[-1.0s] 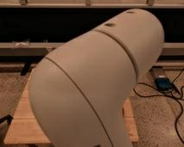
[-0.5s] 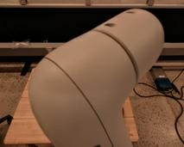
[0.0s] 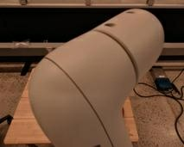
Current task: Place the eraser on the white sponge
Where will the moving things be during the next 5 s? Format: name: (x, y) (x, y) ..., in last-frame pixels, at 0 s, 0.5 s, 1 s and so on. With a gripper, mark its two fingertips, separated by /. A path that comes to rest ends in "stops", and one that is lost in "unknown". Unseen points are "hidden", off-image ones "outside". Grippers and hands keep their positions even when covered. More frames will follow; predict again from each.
robot's right gripper: (60, 91)/(81, 89) (60, 91)/(81, 89) (60, 91)/(81, 89) (60, 91)/(81, 89) (48, 89)/(69, 84) (35, 92)/(57, 84) (33, 97)/(53, 90) (34, 97)/(53, 91) (40, 95)/(58, 90) (45, 93)/(63, 89) (46, 94)/(64, 91)

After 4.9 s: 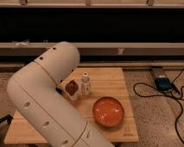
robot's right gripper: (46, 94)/(64, 91) (47, 95)/(64, 92) (53, 95)/(59, 94) (54, 92)/(55, 92) (48, 96)/(49, 96) (44, 103)/(45, 102) (42, 106)/(44, 105) (39, 110)/(46, 104) (34, 113)/(51, 101) (35, 112)/(52, 100) (35, 108)/(53, 97)

